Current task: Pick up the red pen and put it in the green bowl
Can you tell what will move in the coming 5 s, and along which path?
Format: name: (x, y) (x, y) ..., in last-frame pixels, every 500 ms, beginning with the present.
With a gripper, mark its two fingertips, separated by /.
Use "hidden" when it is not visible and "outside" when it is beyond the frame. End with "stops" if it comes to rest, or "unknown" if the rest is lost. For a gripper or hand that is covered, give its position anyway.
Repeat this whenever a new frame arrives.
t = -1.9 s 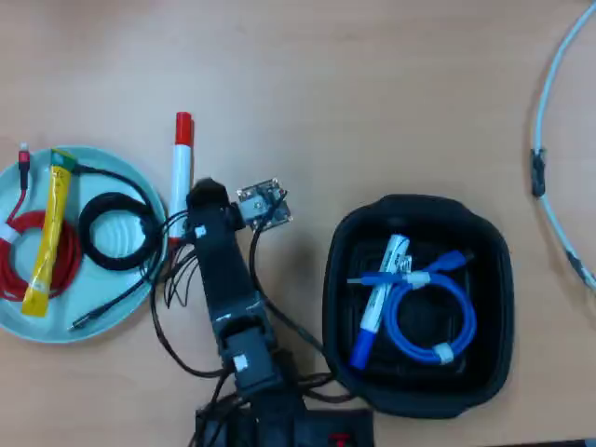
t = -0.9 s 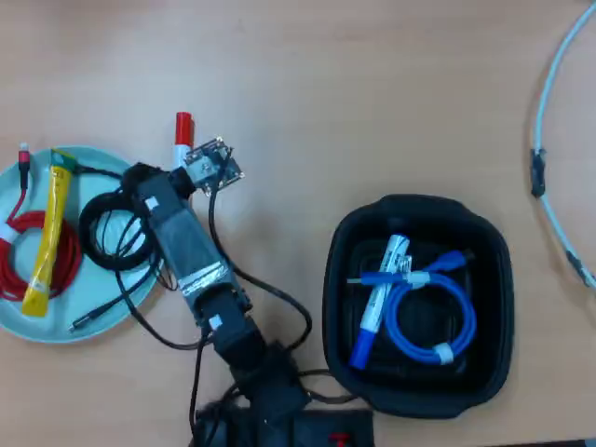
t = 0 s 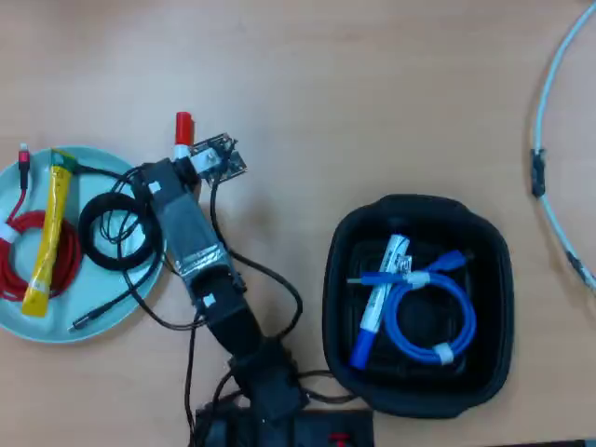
white pen with red cap: (182, 178) (182, 178) (182, 178) (181, 178) (178, 180) (175, 181) (175, 181) (175, 181) (182, 183) (191, 187) (160, 200)
green bowl: (67, 244) (67, 244) (67, 244) (67, 244) (67, 244) (67, 244) (67, 244) (67, 244) (63, 244) (57, 243) (55, 243)
yellow sachet: (50, 233) (50, 233) (50, 233) (50, 233) (50, 233) (50, 233) (50, 233) (50, 233) (46, 233) (40, 233) (37, 233)
coiled red cable: (35, 245) (35, 245) (35, 245) (35, 245) (35, 245) (35, 245) (35, 245) (35, 245) (31, 245) (26, 245) (23, 245)
coiled black cable: (118, 238) (118, 238) (118, 238) (118, 239) (118, 239) (118, 239) (118, 239) (118, 239) (114, 239) (108, 238) (106, 237)
gripper: (137, 192)/(179, 204) (139, 198)/(181, 209) (144, 202)/(185, 212) (146, 209)/(187, 218) (120, 198)/(162, 211) (142, 163)/(181, 183) (153, 175)/(188, 193) (148, 189)/(184, 204) (174, 212)/(178, 213) (178, 216)/(181, 217) (156, 204)/(160, 206)

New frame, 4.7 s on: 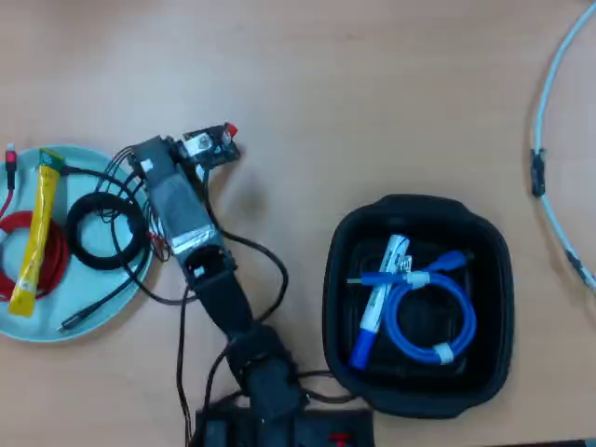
white pen with red cap: (195, 188) (137, 208) (79, 227) (58, 228) (47, 224) (37, 221) stops
yellow sachet: (37, 233) (37, 233) (37, 233) (31, 228) (22, 222) (14, 216) stops
gripper: (175, 210)/(178, 212) (123, 216)/(127, 218) (56, 248)/(61, 250) (18, 259)/(22, 261) (1, 260)/(5, 262) outside/(6, 264) (2, 257)/(34, 270) (113, 191)/(131, 213) (180, 198)/(192, 221) (231, 229)/(237, 256) (271, 258)/(267, 285)

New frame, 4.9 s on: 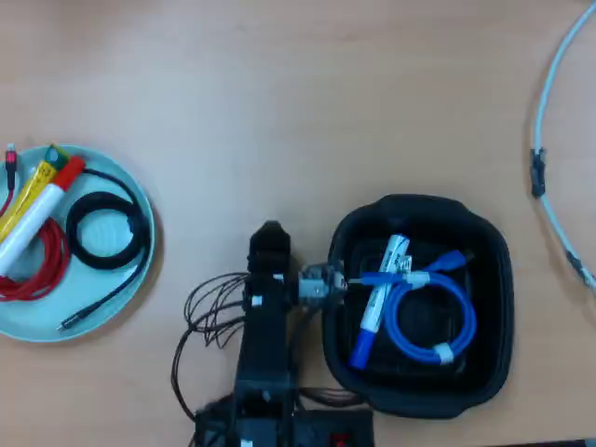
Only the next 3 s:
gripper: (266, 253)/(263, 280) (275, 275)/(269, 301) stops

